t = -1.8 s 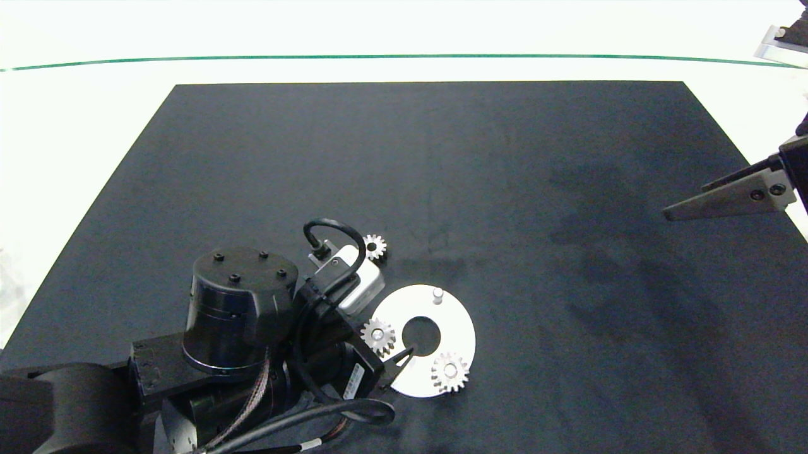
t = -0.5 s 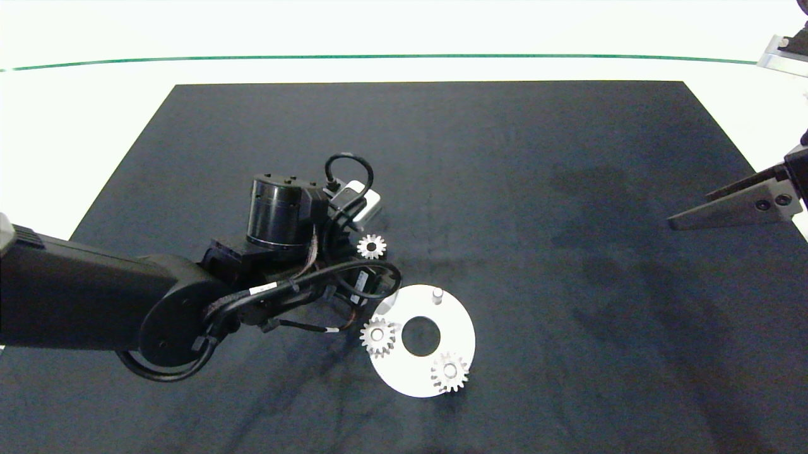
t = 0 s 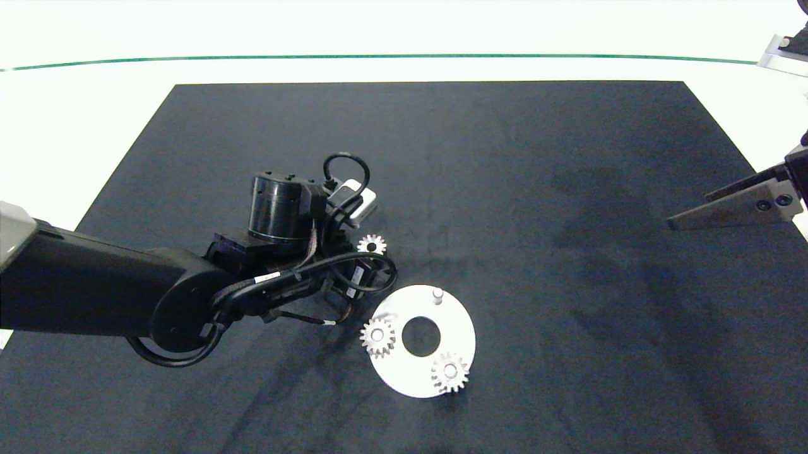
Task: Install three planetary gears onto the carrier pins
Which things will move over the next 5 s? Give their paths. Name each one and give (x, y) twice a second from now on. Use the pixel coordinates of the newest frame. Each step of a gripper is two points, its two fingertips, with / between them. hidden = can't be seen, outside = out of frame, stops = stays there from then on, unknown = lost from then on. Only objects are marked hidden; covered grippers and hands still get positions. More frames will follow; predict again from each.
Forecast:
small white gear: (372, 248) (372, 248) (372, 248) (372, 248) (373, 248) (374, 249) (371, 254) (372, 256) (398, 270) (424, 284) (445, 301)
robot's left gripper: (340, 233)/(387, 268) (339, 239)/(378, 270) (351, 231)/(384, 256) (356, 240)/(381, 259) (363, 243)/(381, 256) (367, 246)/(376, 254) (364, 250)/(372, 256) (364, 252)/(373, 260) (380, 273)/(389, 281) (418, 280)/(428, 289) (438, 294)/(449, 304)
robot's right gripper: (671, 216)/(708, 191) (674, 215)/(712, 191) (676, 214)/(714, 191) (680, 215)/(715, 191) (680, 215)/(716, 192) (680, 215)/(716, 192) (680, 215)/(715, 192) (678, 215)/(712, 192) (679, 211)/(712, 189) (707, 184)/(735, 170) (751, 173)/(782, 160)

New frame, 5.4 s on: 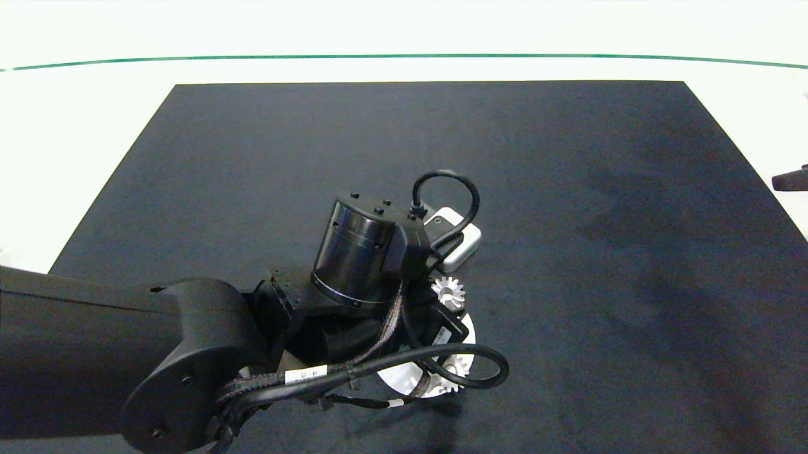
small white gear: (447, 295) (441, 289) (438, 282) (439, 283) (441, 288) (439, 293) (439, 295) (441, 296) hidden hidden (318, 259)
robot's left gripper: (440, 288)/(450, 298) (432, 286)/(441, 294) (431, 279)/(440, 287) (430, 279)/(439, 287) (430, 283)/(439, 292) (428, 287)/(437, 296) (429, 289)/(437, 298) (410, 268)/(458, 324) (409, 260)/(458, 315) (361, 216)/(413, 261) (315, 196)/(371, 233)
robot's right gripper: (780, 175)/outside (784, 192)/outside (782, 197)/outside (778, 201)/outside (775, 203)/outside (760, 209)/(796, 194) (757, 212)/(793, 198) (753, 215)/(788, 201) (753, 215)/(788, 201) stops

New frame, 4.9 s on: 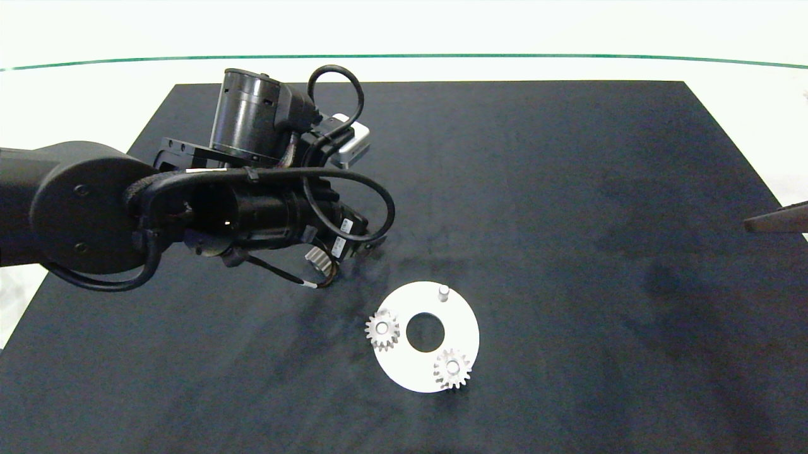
small white gear: (321, 260) (300, 253) (279, 246) (279, 246) (279, 246) (265, 267) (265, 277) stops
robot's left gripper: (321, 195)/(377, 232) (255, 203)/(307, 222) (224, 203)/(277, 220) (207, 197)/(264, 215) (221, 203)/(276, 221) (202, 223)/(257, 243) (184, 211)/(245, 234) (155, 268)/(219, 300) (175, 274)/(236, 305) (208, 270)/(265, 298) (223, 270)/(278, 297)

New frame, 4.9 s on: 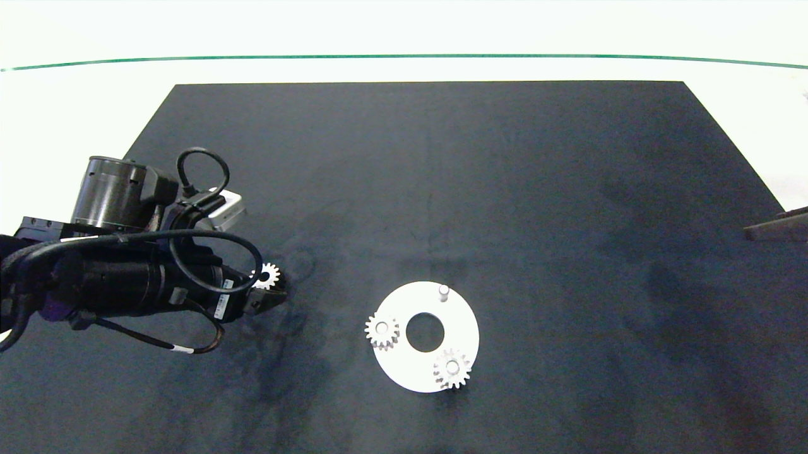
small white gear: (265, 277) (266, 277) (266, 276) (266, 276) (266, 275) (266, 275) (266, 275) (265, 275) (263, 271) (306, 289) (349, 306)
robot's left gripper: (222, 268)/(277, 295) (229, 268)/(283, 294) (233, 268)/(281, 292) (238, 269)/(278, 289) (242, 271)/(274, 287) (249, 272)/(273, 284) (255, 277)/(270, 284) (258, 279)/(265, 283) (260, 274)/(266, 278) (291, 296)/(297, 300) (339, 318)/(346, 325)

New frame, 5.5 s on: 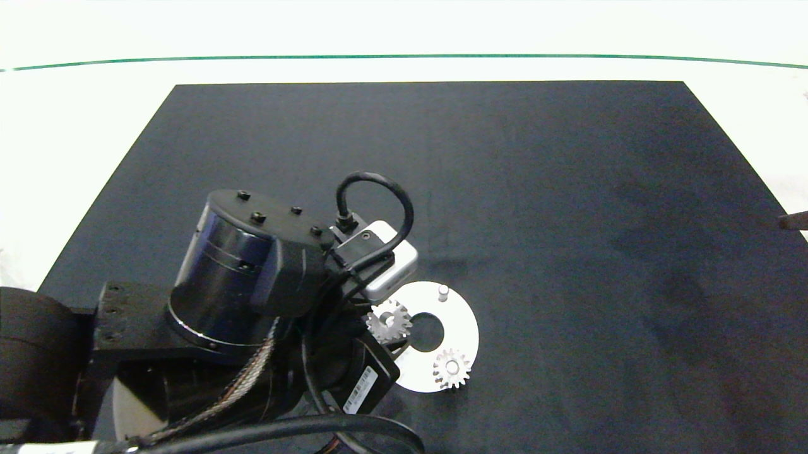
small white gear: (389, 323) (417, 308) (446, 307) hidden hidden hidden hidden hidden hidden hidden hidden
robot's left gripper: (385, 317)/(392, 324) (412, 303)/(419, 311) (439, 300)/(445, 307) (450, 302)/(457, 309) (452, 287)/(458, 294) (445, 284)/(452, 290) (438, 284)/(443, 290) (438, 284)/(444, 290) (440, 292)/(446, 298) (421, 272)/(464, 324) (418, 270)/(465, 328)
robot's right gripper: (788, 216)/outside outside outside outside outside outside outside (807, 244)/outside (807, 243)/outside (804, 245)/outside (799, 248)/outside

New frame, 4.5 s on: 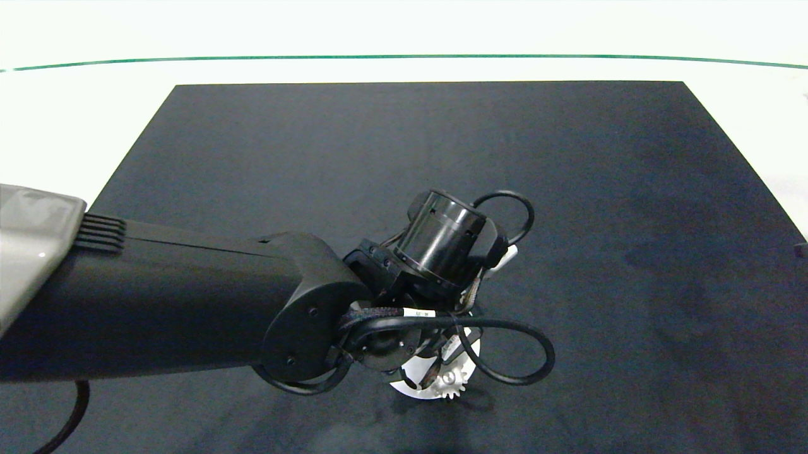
robot's left gripper: (419, 269)/(467, 327) (417, 270)/(465, 329) (404, 259)/(453, 319) (341, 229)/(407, 279) (208, 246)/(291, 278) outside/(111, 343) outside outside stops
robot's right gripper: (804, 246)/outside (799, 248)/outside (795, 247)/outside (791, 250)/outside (788, 270)/outside outside outside outside outside outside outside

